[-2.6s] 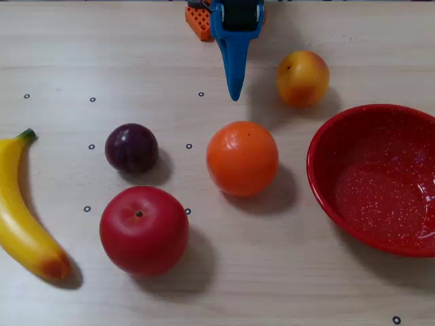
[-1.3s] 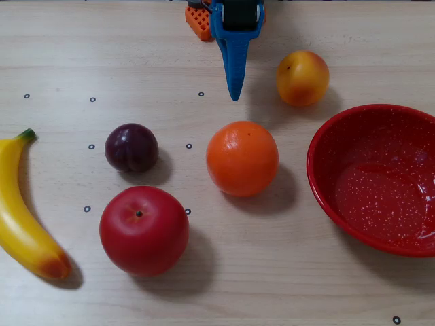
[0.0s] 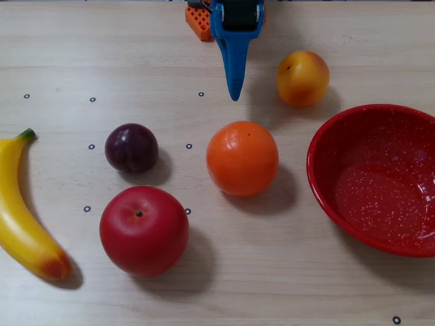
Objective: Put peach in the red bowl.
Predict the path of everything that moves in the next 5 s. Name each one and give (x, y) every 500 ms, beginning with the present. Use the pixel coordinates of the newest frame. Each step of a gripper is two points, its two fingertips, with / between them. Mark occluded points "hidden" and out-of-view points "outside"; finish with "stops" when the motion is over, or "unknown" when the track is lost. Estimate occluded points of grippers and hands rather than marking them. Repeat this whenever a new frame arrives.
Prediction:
blue robot gripper: (235, 99)/(236, 100) (234, 99)/(235, 100) (230, 80)/(232, 81) (217, 47)/(220, 47) (227, 31)/(234, 30) (242, 21)/(264, 18) (246, 27)/(320, 18) (260, 39)/(336, 26) (264, 55)/(338, 43) (268, 70)/(341, 57) (271, 79)/(343, 66)

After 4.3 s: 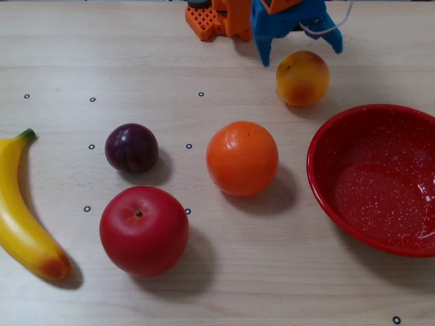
yellow-orange peach: (302, 78) (302, 78) (302, 78) (303, 78) (304, 79) (298, 81) (298, 81) (298, 81) (299, 80) (303, 69) (319, 49)
blue robot gripper: (266, 65)/(339, 52) (271, 78)/(343, 65) (271, 81)/(343, 68) (272, 85)/(342, 73) (275, 91)/(345, 77) (269, 93)/(334, 83) (269, 92)/(332, 83) (269, 93)/(330, 82) (270, 92)/(331, 81) (272, 81)/(338, 73) (284, 64)/(362, 60)

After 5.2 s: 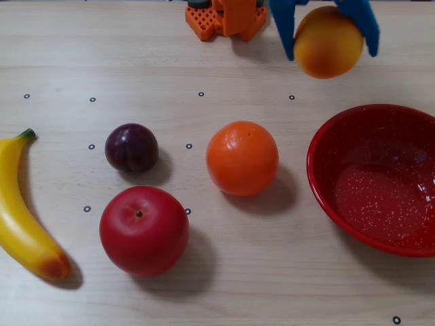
yellow-orange peach: (328, 42) (354, 78) (368, 119) (382, 160) (387, 172) (391, 169) (373, 171) (358, 174) stops
blue robot gripper: (291, 60)/(374, 56) (315, 95)/(402, 91) (330, 132)/(413, 130) (344, 170)/(425, 169) (353, 176)/(434, 169) (362, 159)/(431, 152) (337, 109)/(397, 105) (310, 79)/(318, 78) (261, 71)/(264, 71) (241, 50)/(243, 50) (222, 75)/(224, 75)

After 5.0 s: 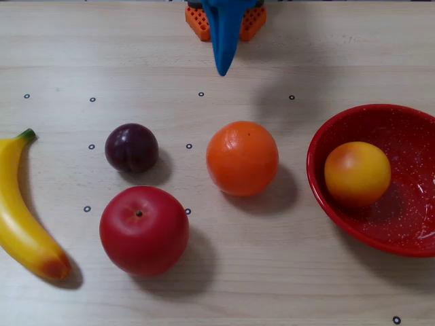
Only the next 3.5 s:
blue robot gripper: (222, 75)/(224, 75) (220, 93)/(221, 93) (220, 99)/(221, 100) stops

